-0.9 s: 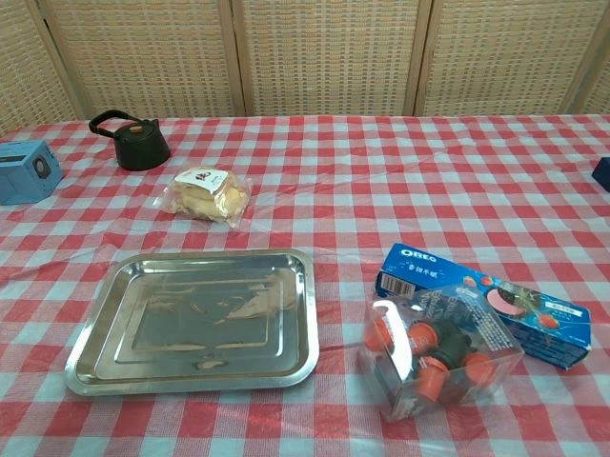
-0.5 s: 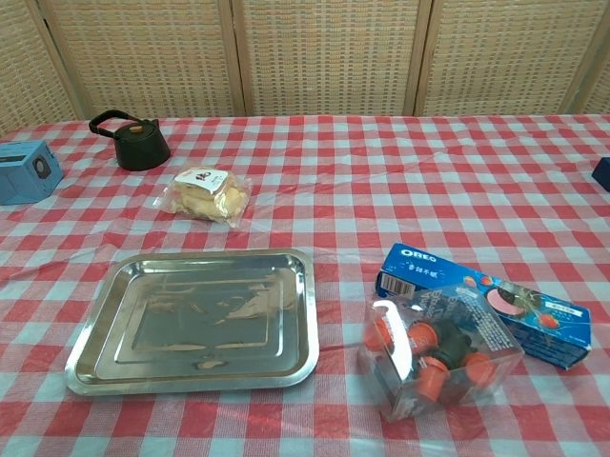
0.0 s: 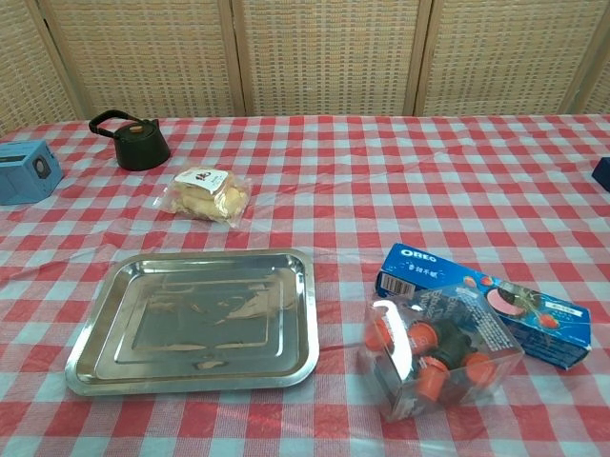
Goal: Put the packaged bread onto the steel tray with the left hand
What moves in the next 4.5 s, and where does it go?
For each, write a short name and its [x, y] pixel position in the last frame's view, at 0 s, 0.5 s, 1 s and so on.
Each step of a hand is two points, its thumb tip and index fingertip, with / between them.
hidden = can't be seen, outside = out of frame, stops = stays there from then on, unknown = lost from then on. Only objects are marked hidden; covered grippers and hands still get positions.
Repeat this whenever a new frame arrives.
packaged bread in clear wrapper: [205, 194] [205, 194] [205, 194] [205, 194] [210, 190] [216, 176] [191, 210] [189, 279] [188, 320] [188, 320]
left robot hand: outside [33, 177]/[81, 84] [100, 179]/[137, 103] [163, 200]/[193, 138] [197, 205]/[217, 160] [208, 190]/[225, 149] [173, 226]/[209, 171] [162, 288]/[215, 222] [147, 315]/[211, 227] [135, 299]/[198, 189]

